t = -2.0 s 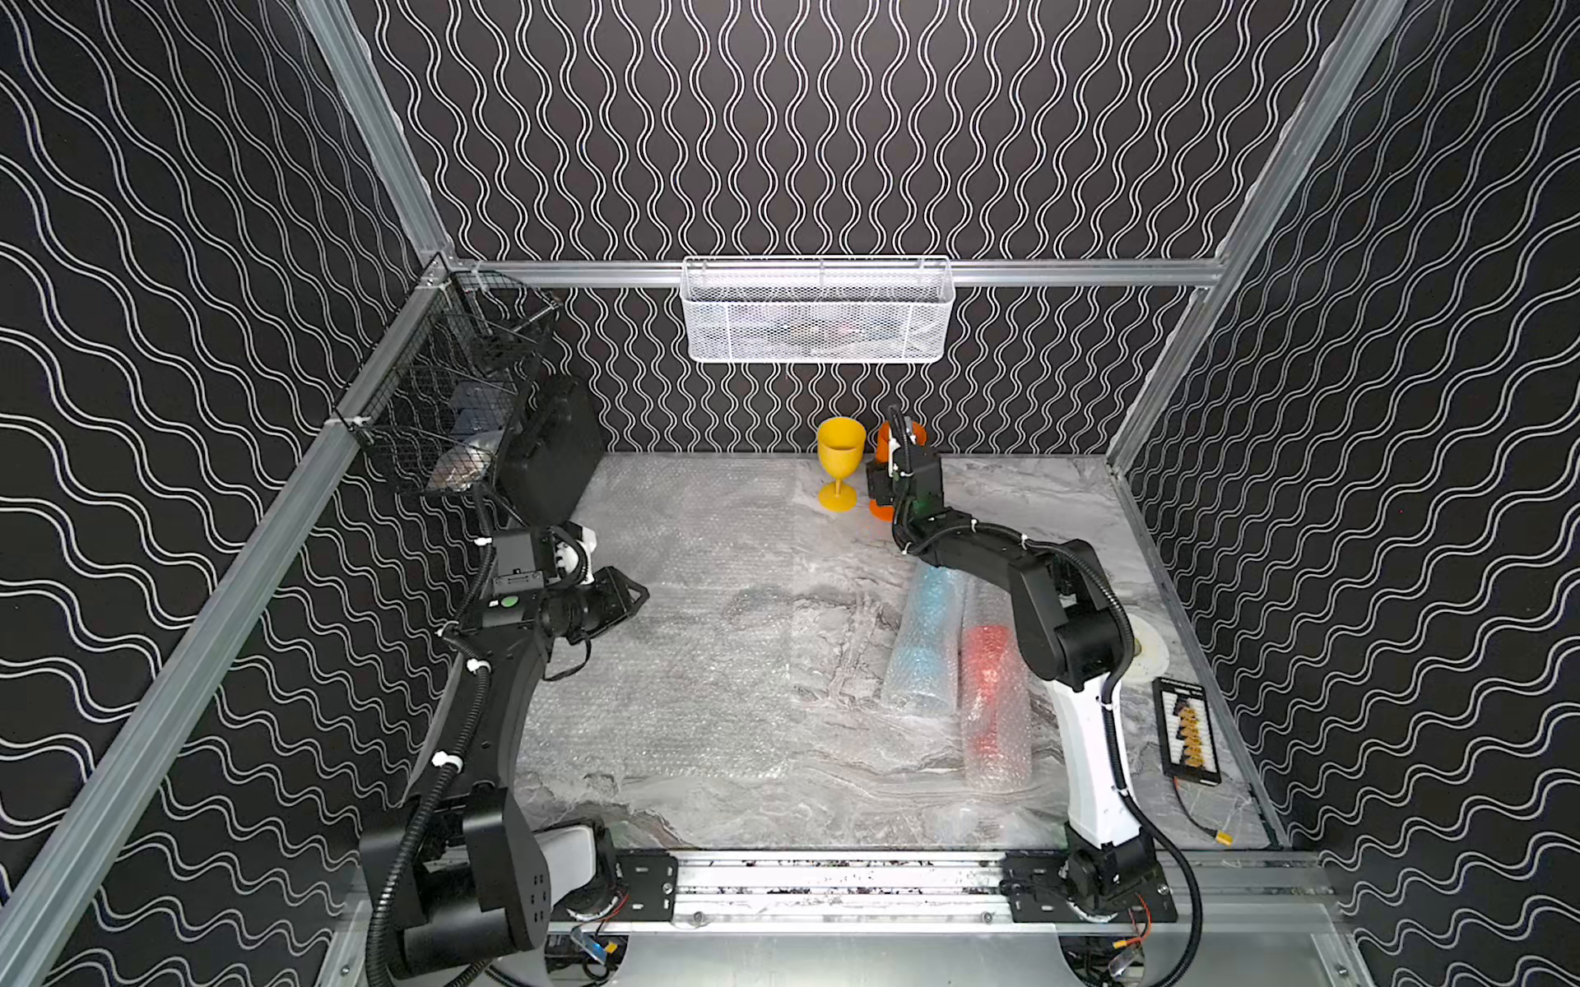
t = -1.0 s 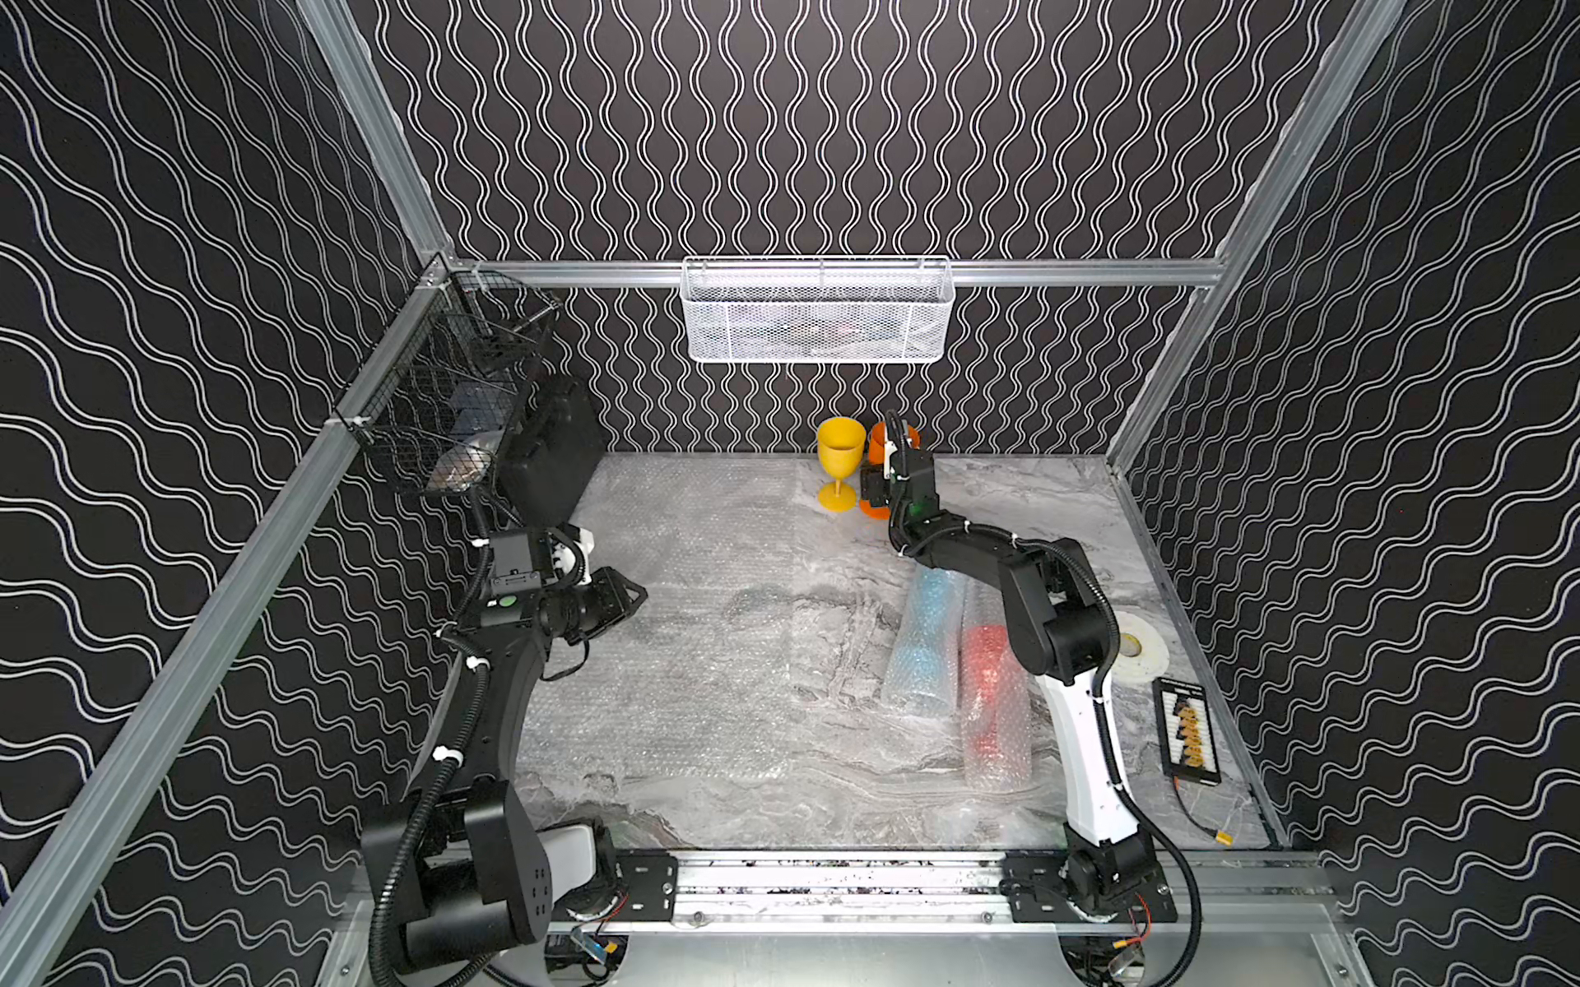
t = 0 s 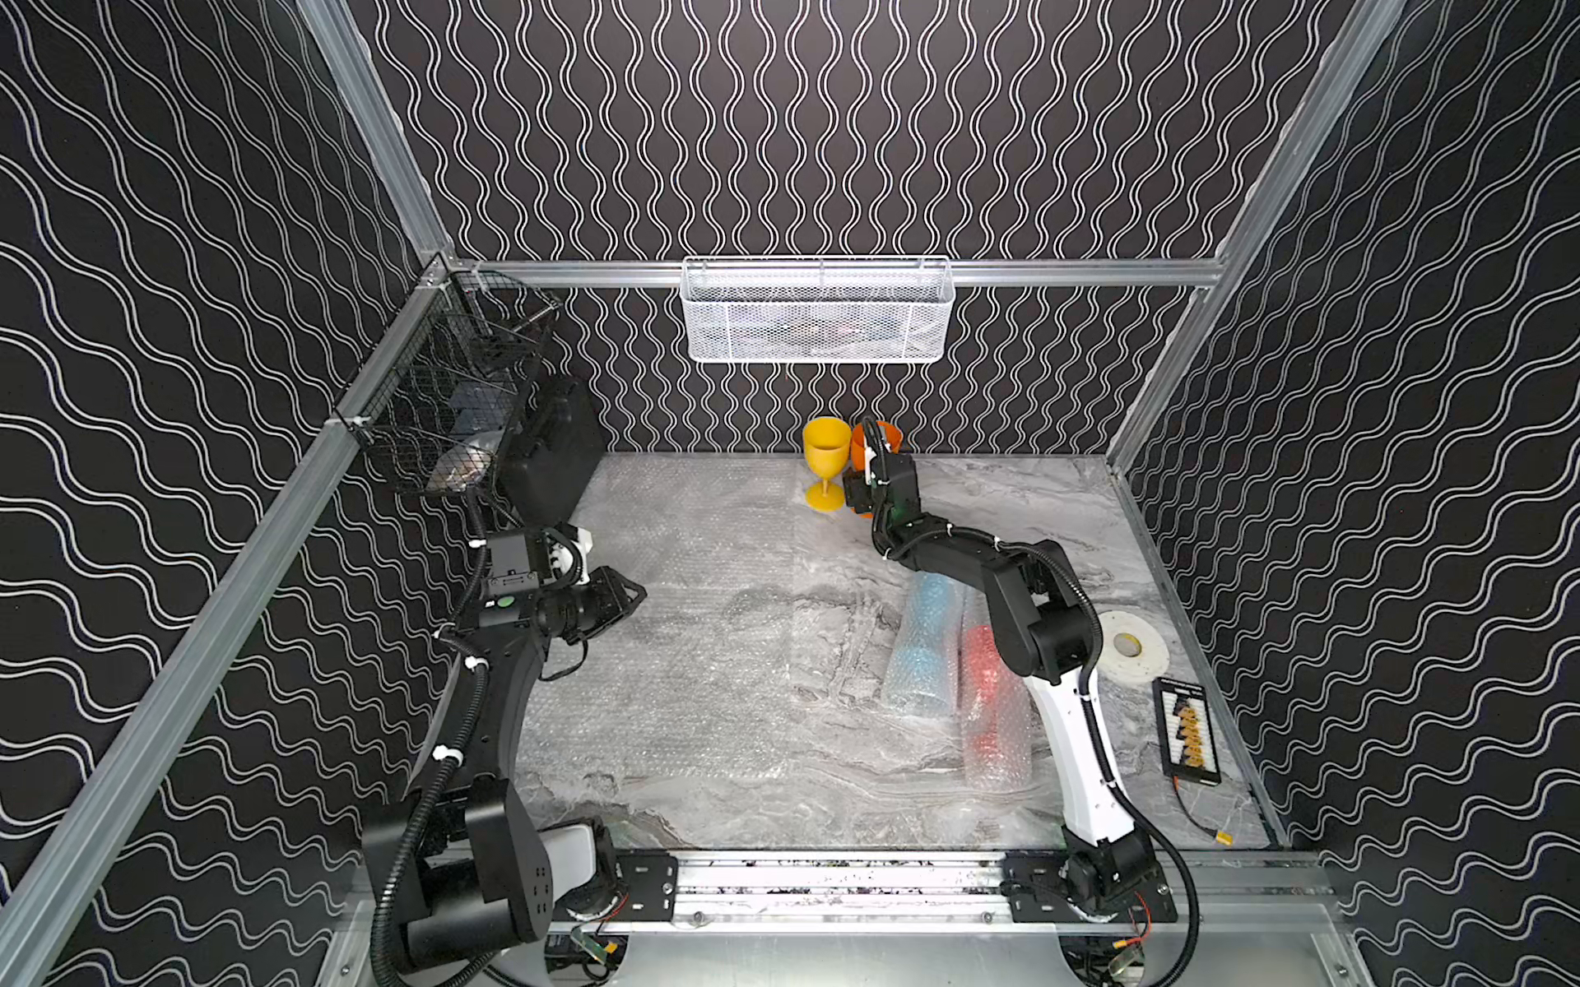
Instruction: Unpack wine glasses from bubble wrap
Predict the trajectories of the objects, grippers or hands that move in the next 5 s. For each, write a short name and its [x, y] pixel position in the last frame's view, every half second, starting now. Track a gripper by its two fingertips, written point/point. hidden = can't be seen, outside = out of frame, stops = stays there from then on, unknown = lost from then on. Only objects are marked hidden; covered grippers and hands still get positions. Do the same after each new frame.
red glass in bubble wrap: [992, 688] [992, 688] [992, 688] [992, 688] [992, 688] [992, 688] [992, 688] [999, 697] [1017, 718] stops
robot's left gripper: [632, 600]/[645, 592] [633, 601]/[645, 593] [633, 601]/[645, 593] [633, 601]/[645, 593] [642, 602]/[654, 594] [740, 619]/[753, 614] [861, 624]/[875, 624] [882, 618]/[896, 618] stops
robot's right gripper: [852, 468]/[894, 461] [850, 469]/[893, 462] [850, 473]/[899, 465] [862, 478]/[913, 473] [884, 489]/[938, 489] [917, 539]/[971, 548] [971, 602]/[1025, 620] [976, 629]/[1035, 645] [1007, 660]/[1070, 686] [1014, 625]/[1077, 656] [944, 575]/[995, 587]

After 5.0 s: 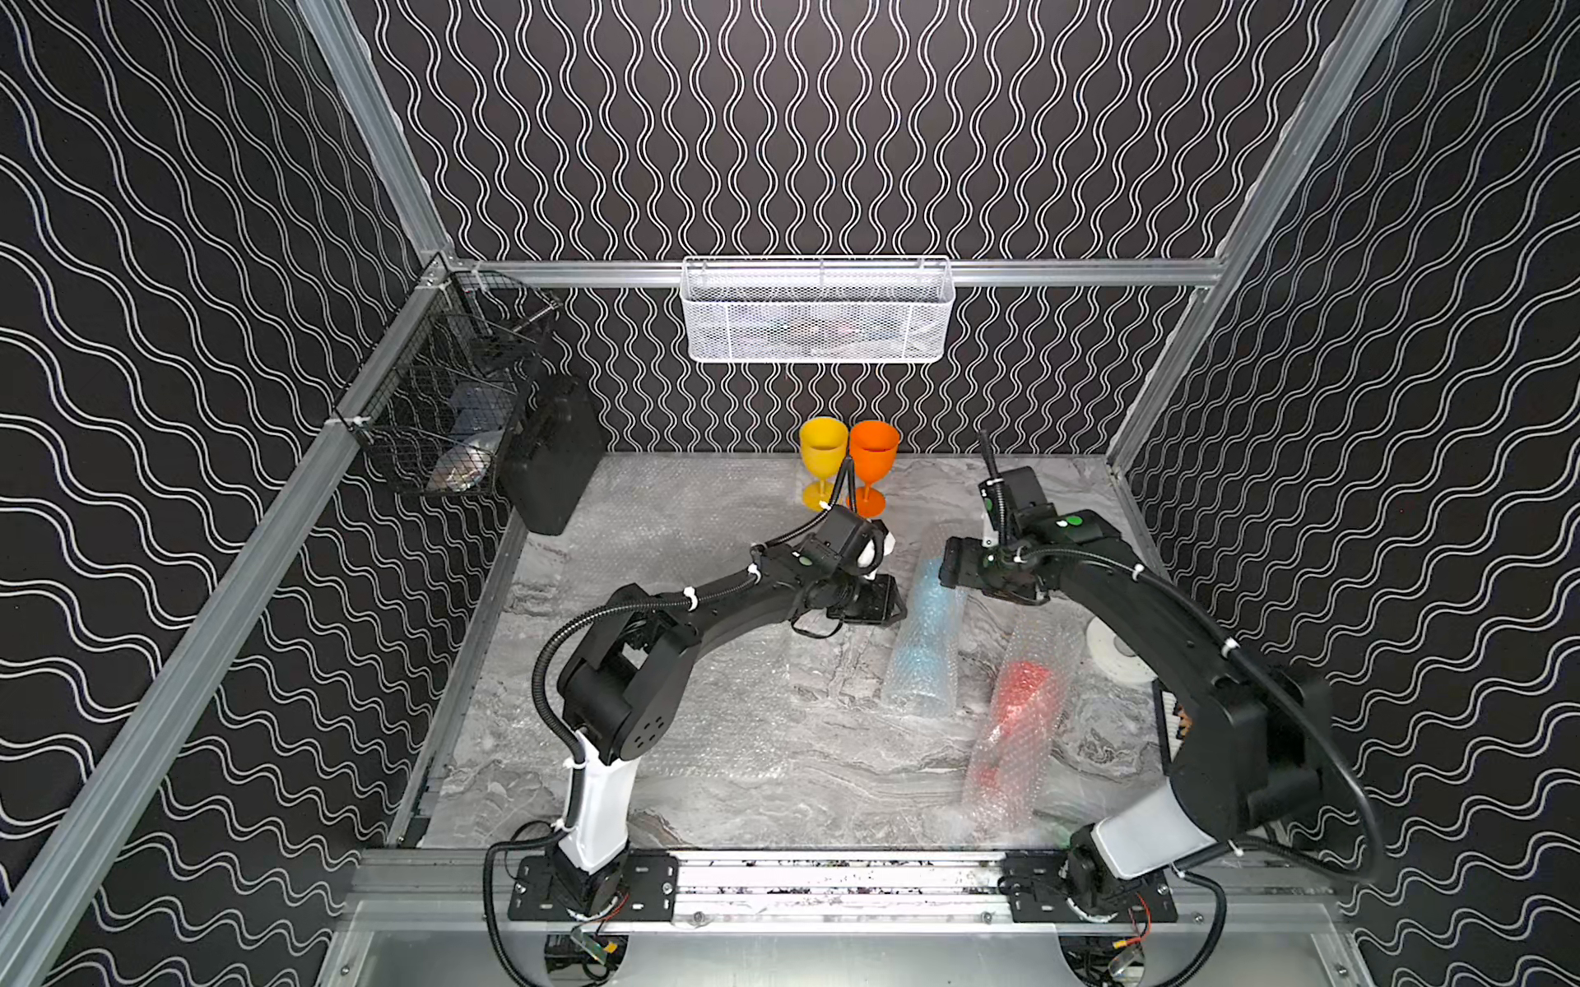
blue wine glass: [928, 622] [929, 622] [932, 624] [933, 625] [931, 626] [922, 627] [913, 629] [910, 642] [908, 646] stops
clear bubble wrap sheet: [928, 624] [929, 625] [932, 626] [933, 627] [931, 629] [922, 630] [913, 635] [910, 650] stops
robot's left gripper: [892, 613]/[905, 613] [899, 621]/[912, 621] [909, 604]/[923, 605] [919, 607]/[935, 608] [922, 610]/[942, 612] [926, 612]/[926, 612] [905, 622]/[905, 622] [900, 633]/[900, 633] stops
robot's right gripper: [944, 575]/[995, 587] [937, 591]/[972, 596] [947, 595]/[968, 597] [958, 597]/[962, 598] [956, 598]/[957, 598] [952, 599]/[953, 599] [933, 599]/[934, 599] [918, 613]/[924, 613] [919, 610]/[933, 610] [906, 619]/[923, 617] [916, 616]/[918, 615]

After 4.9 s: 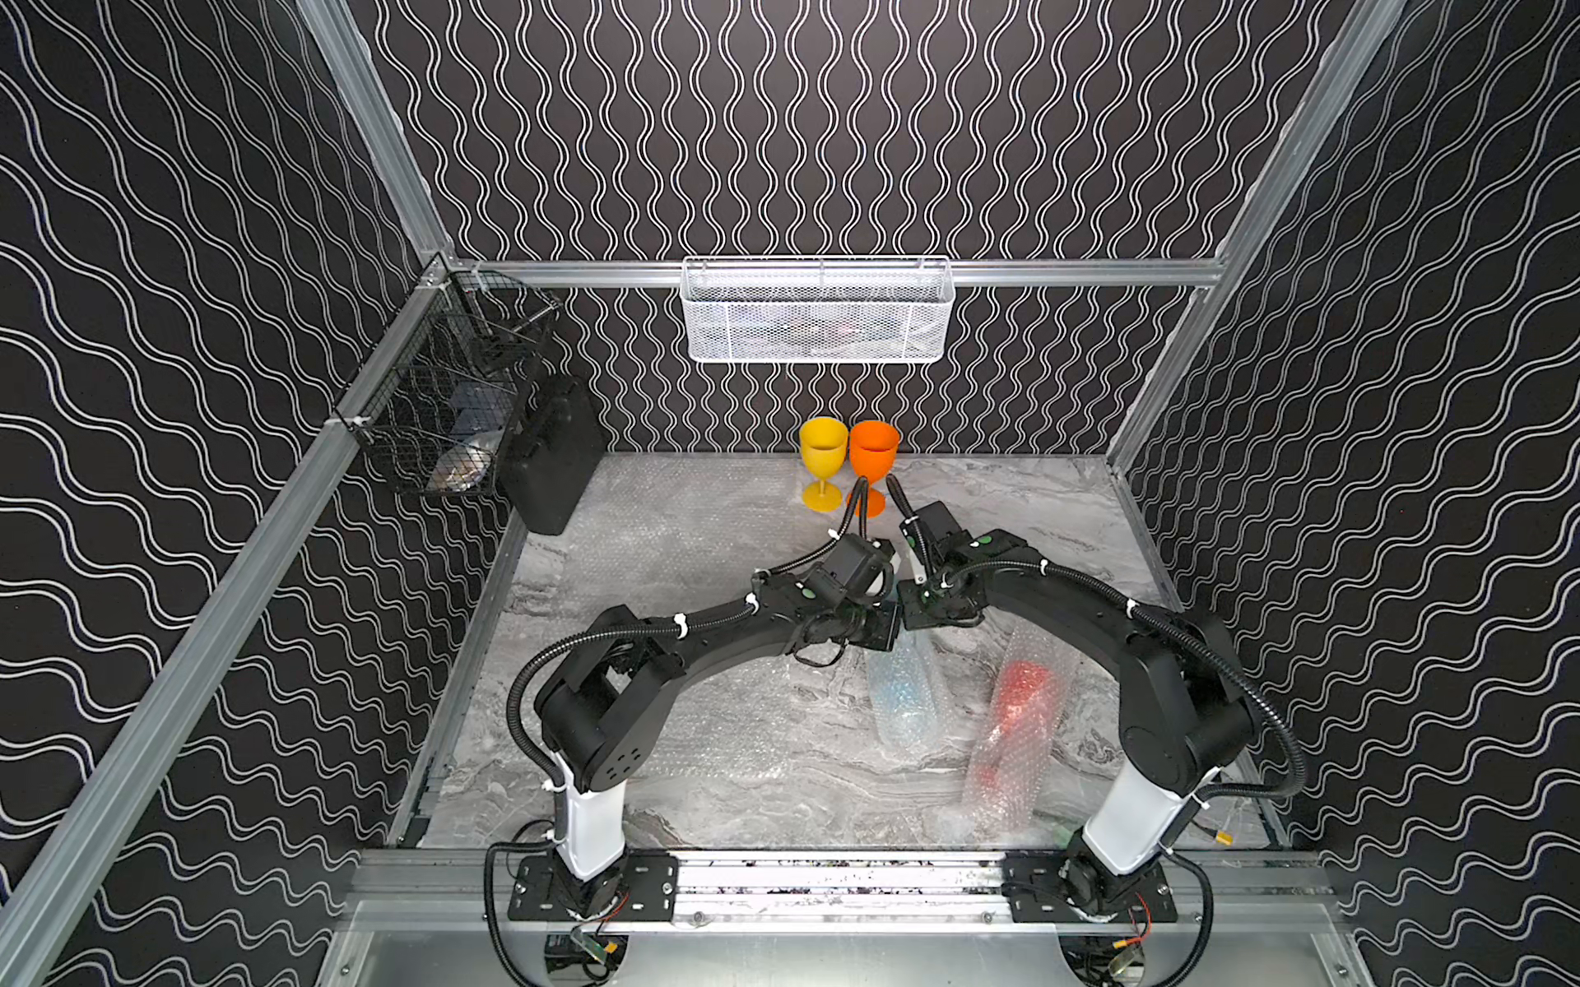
blue wine glass: [899, 646] [895, 646] [887, 646] [880, 642] [875, 638] stops
robot's left gripper: [898, 631]/[898, 631] [893, 630]/[893, 630] [877, 632]/[877, 632] [871, 629]/[871, 629] [855, 628]/[855, 628] [857, 628]/[857, 628] [852, 625]/[857, 626] [846, 620]/[864, 623] [864, 620]/[899, 631] [854, 625]/[884, 638] [866, 629]/[869, 630]
robot's right gripper: [916, 617]/[919, 616] [919, 615]/[920, 615] [920, 615]/[921, 615] [924, 613]/[926, 612] [929, 612]/[931, 611] [939, 604]/[940, 604] [946, 598]/[947, 598] [947, 595]/[948, 595] [947, 591]/[948, 591] stops

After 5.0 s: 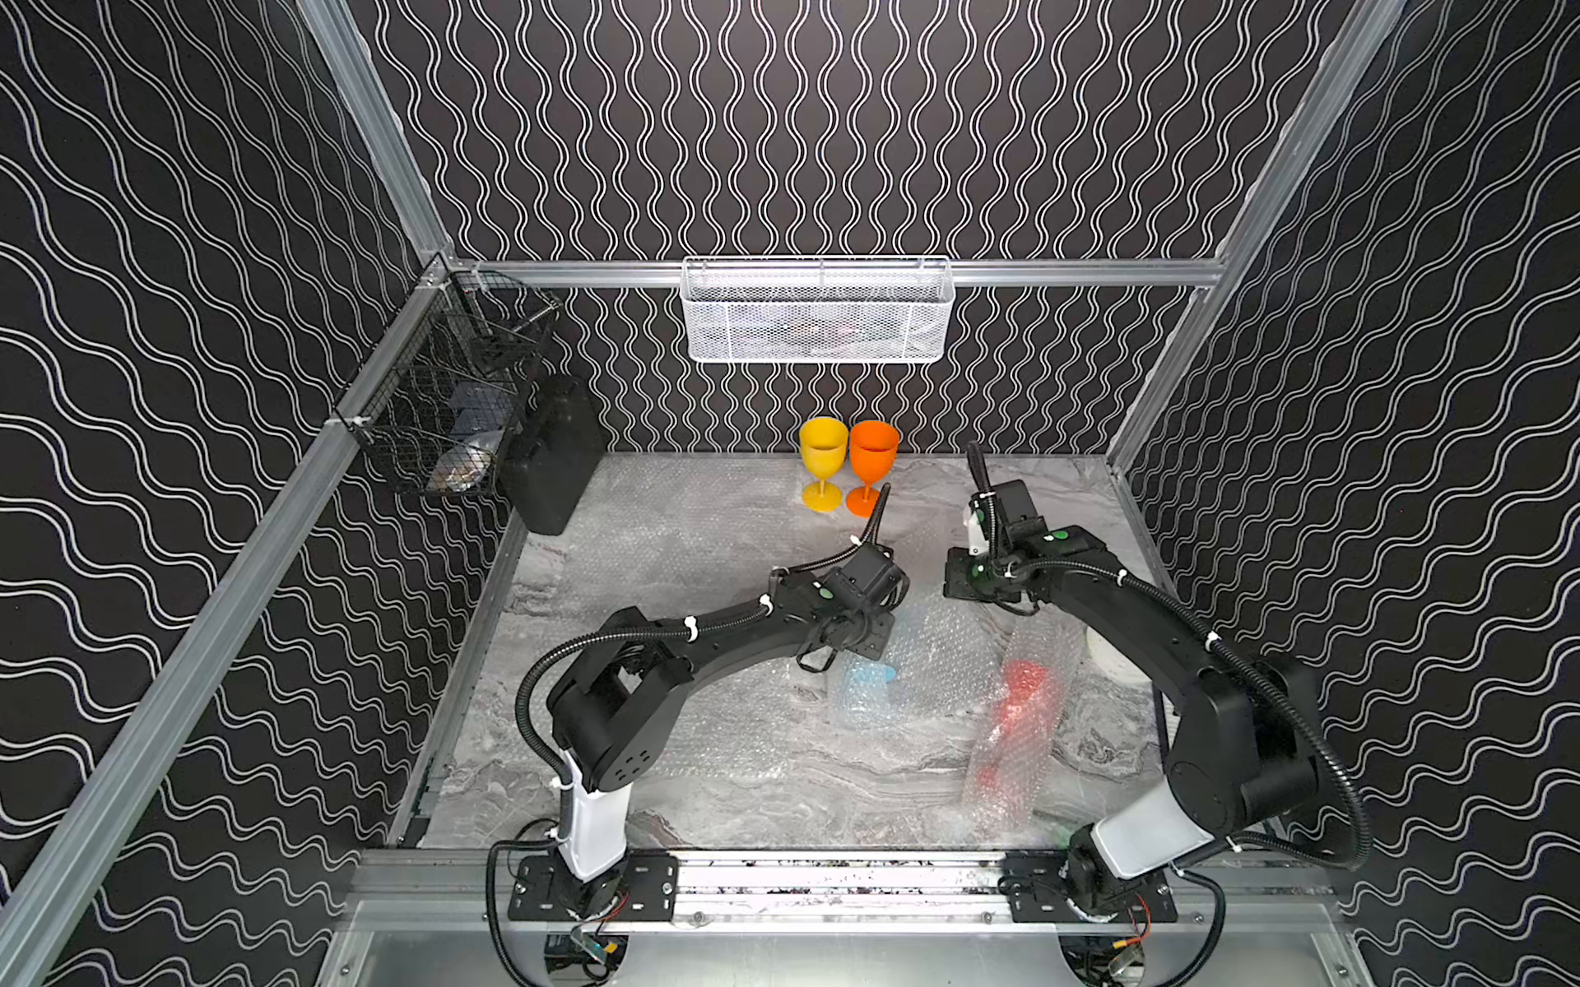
blue wine glass: [876, 629] [923, 622] [953, 587] [965, 544] [980, 526] [1002, 521] stops
clear bubble wrap sheet: [913, 632] [965, 629] [990, 582] [998, 539] [1017, 523] [1037, 523] [1037, 531] [1039, 528] [1039, 539] stops
robot's left gripper: [866, 629]/[869, 630] [902, 604]/[903, 605] [937, 568]/[937, 568] [944, 533]/[944, 533] [954, 523]/[954, 523] [958, 516]/[958, 516] [939, 533]/[953, 534] [925, 540]/[953, 543] [943, 510]/[973, 516] [943, 558]/[972, 564] [935, 562]/[963, 568]
robot's right gripper: [954, 583]/[955, 583] [987, 562]/[988, 563] [1015, 527]/[1016, 528] [1030, 490]/[1030, 491] [1060, 483]/[1060, 484] [1088, 483]/[1089, 484] [1094, 492]/[1097, 496] [1103, 481]/[1118, 500] [1111, 478]/[1131, 503] [1072, 514]/[1089, 536] [1063, 518]/[1079, 539]

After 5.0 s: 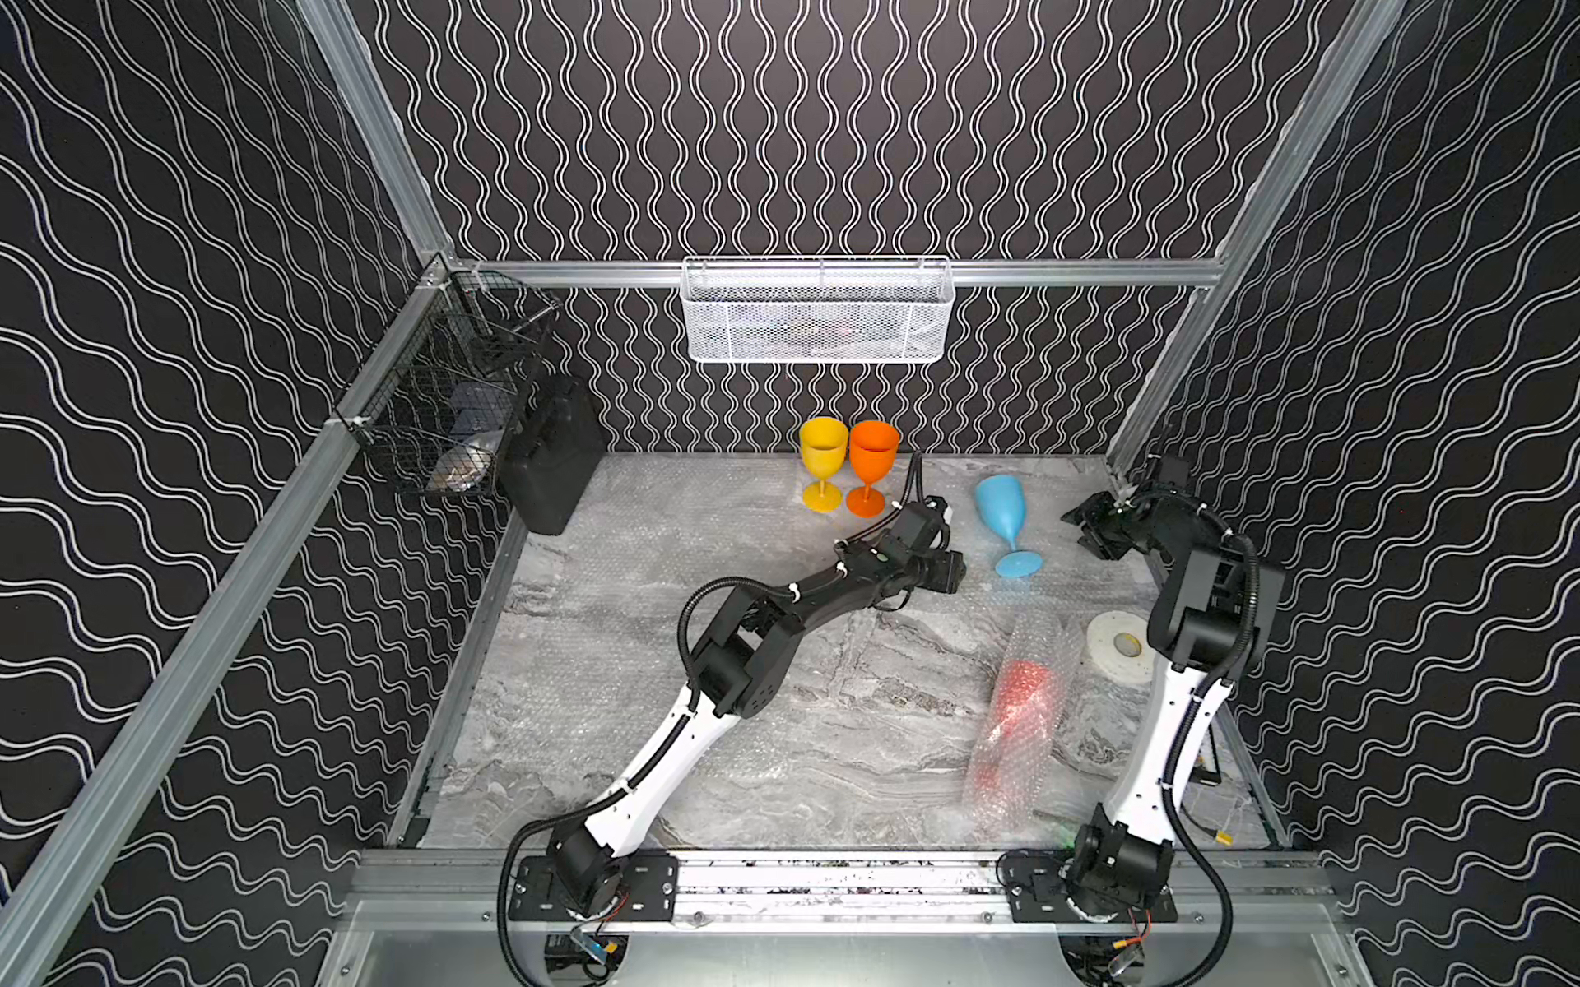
robot's left gripper: [935, 562]/[963, 568] [938, 552]/[965, 557] [938, 549]/[965, 554] [946, 546]/[976, 552] [918, 539]/[950, 547] [849, 542]/[882, 547] [812, 546]/[844, 549] stops
robot's right gripper: [1063, 518]/[1079, 539] [1070, 508]/[1084, 529] [1075, 500]/[1091, 523] [1042, 479]/[1066, 503] [1008, 487]/[1043, 505] [989, 495]/[1030, 509] [986, 513]/[1024, 524] [988, 512]/[1021, 520] [989, 506]/[1020, 513] [995, 502]/[1014, 506] [990, 495]/[1008, 498]

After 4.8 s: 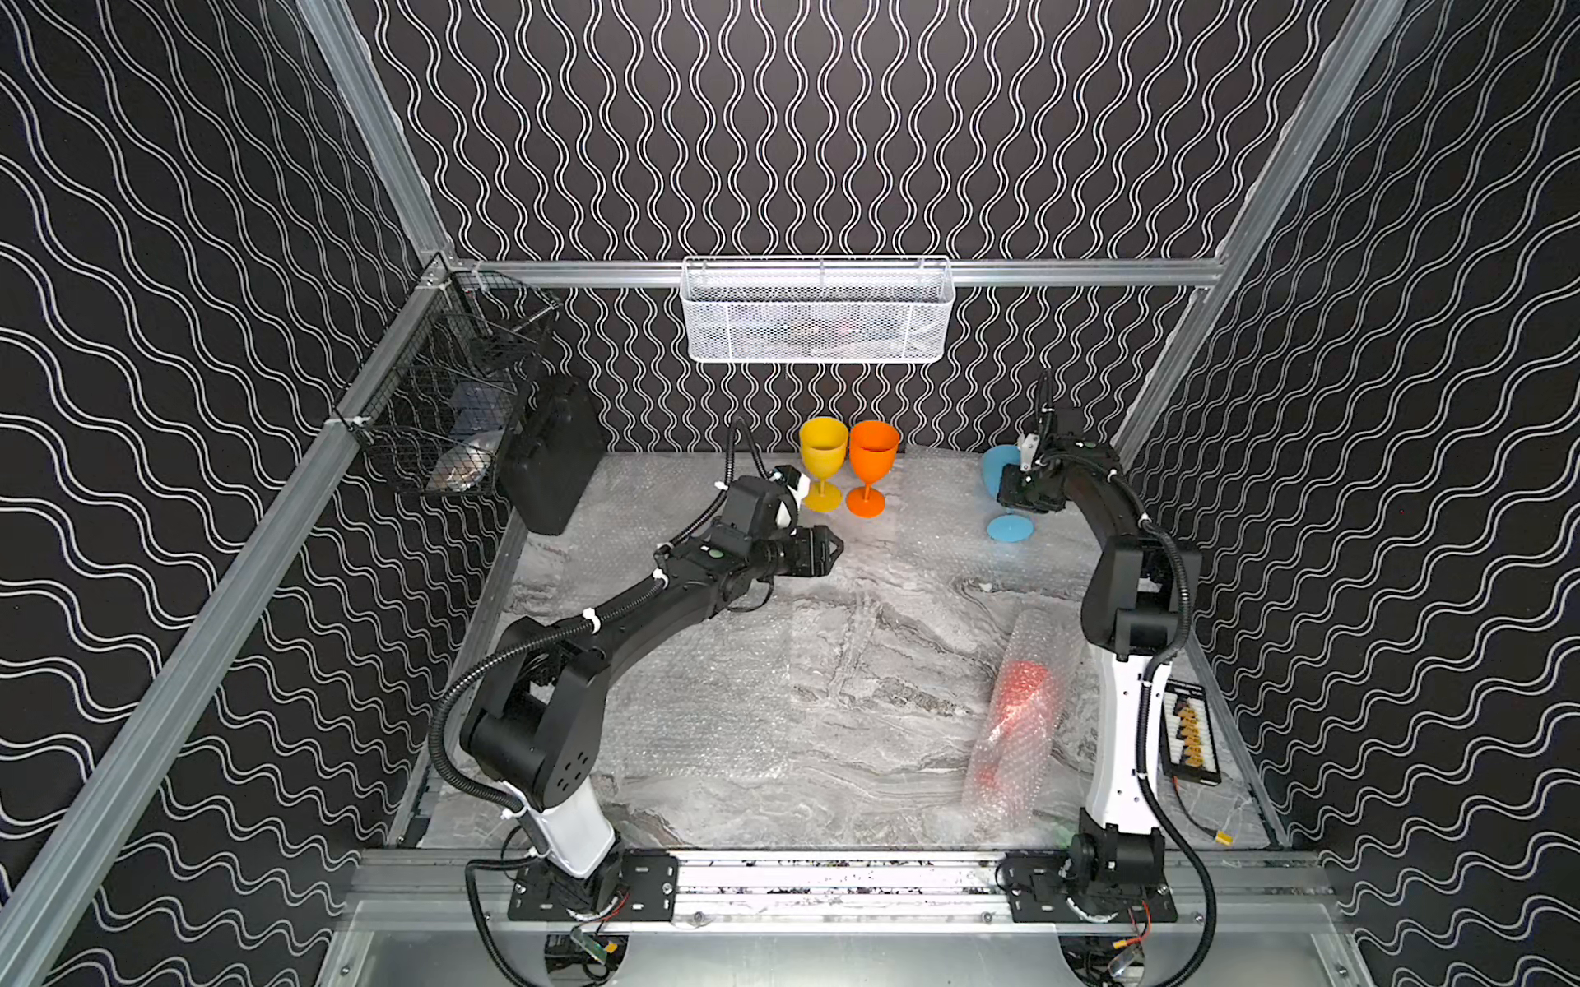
blue wine glass: [1005, 491] [1002, 487] [1000, 483] [1000, 484] [1000, 488] [1002, 492] [1004, 472] [993, 462] [926, 507] [875, 547] [852, 570]
robot's left gripper: [810, 545]/[841, 546] [809, 543]/[840, 544] [809, 543]/[840, 544] [807, 544]/[838, 545] [807, 544]/[838, 545] [808, 544]/[839, 544] [809, 545]/[839, 545] [807, 544]/[838, 544] [802, 544]/[832, 543] [774, 533]/[800, 525] [769, 544]/[788, 530]
robot's right gripper: [998, 498]/[1014, 501] [989, 506]/[1007, 509] [997, 508]/[1003, 509] [997, 513]/[1002, 514] [999, 518]/[1004, 519] [1001, 523]/[1005, 523] [1004, 503]/[1008, 504] [986, 497]/[991, 497] [934, 525]/[938, 524] [861, 590]/[866, 587] [855, 604]/[860, 602]

